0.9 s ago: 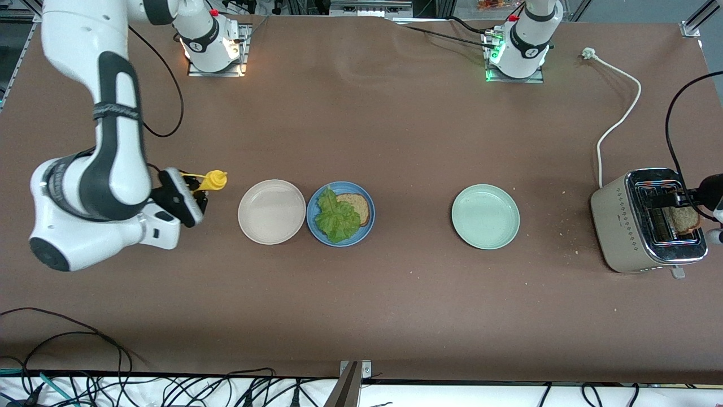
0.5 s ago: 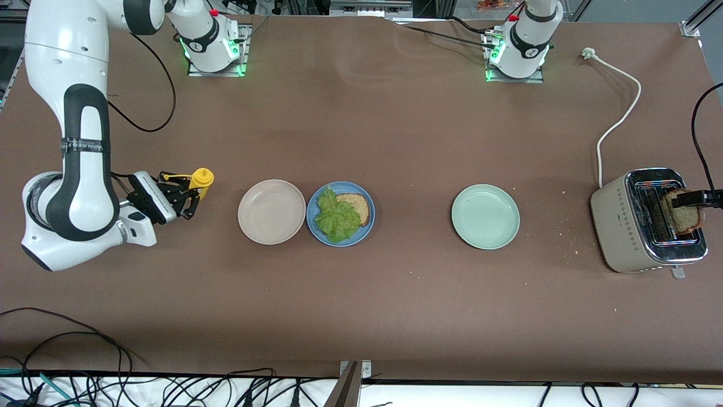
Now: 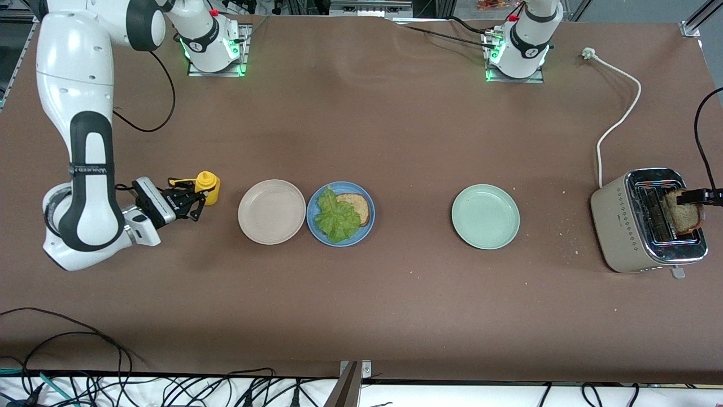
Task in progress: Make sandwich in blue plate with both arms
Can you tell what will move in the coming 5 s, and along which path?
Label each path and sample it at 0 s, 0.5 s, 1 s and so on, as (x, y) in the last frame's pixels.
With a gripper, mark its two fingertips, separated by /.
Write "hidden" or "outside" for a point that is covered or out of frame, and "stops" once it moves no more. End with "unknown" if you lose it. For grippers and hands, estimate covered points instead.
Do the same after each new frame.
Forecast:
slice of bread: (681, 214) (687, 214) (698, 211) (710, 205) (680, 213) (600, 219) (509, 201) (413, 192) (354, 195) (331, 196) (326, 201)
left gripper: (202, 182)/(208, 199) (208, 185)/(213, 201) (210, 188)/(217, 203) (200, 188)/(213, 209) (172, 186)/(181, 217) (140, 183)/(145, 219) (121, 172)/(127, 211) (113, 166)/(114, 204) (109, 150)/(97, 183) (104, 131)/(94, 135) (84, 136)/(79, 132)
right gripper: (677, 199)/(681, 196) (693, 203)/(697, 200) (712, 203)/(715, 200) outside outside (598, 201)/(600, 196) (521, 187)/(524, 181) (423, 181)/(426, 176) (364, 185)/(366, 181) (339, 186)/(341, 181) (333, 190)/(336, 185)

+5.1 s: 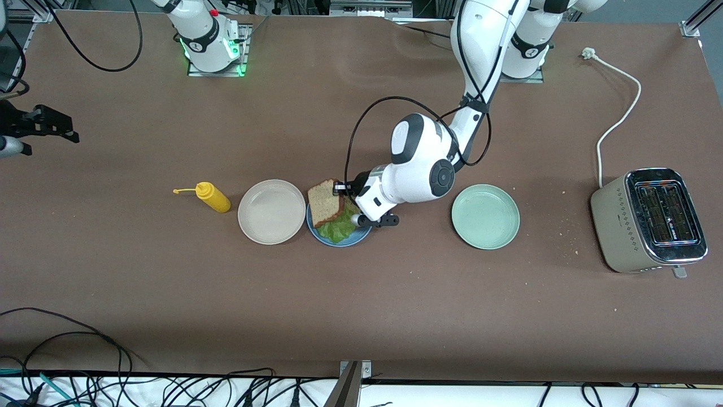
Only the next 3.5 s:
left gripper: (79, 139)/(75, 135) (75, 129)/(71, 124) (79, 125)/(78, 120) (78, 136)/(77, 130) stops
right gripper: (333, 191)/(336, 187) (339, 203)/(341, 198) (375, 221)/(377, 217) (444, 248)/(446, 243) (504, 214)/(507, 209) (563, 163)/(565, 150) (582, 141)/(582, 129) (594, 127)/(593, 114)

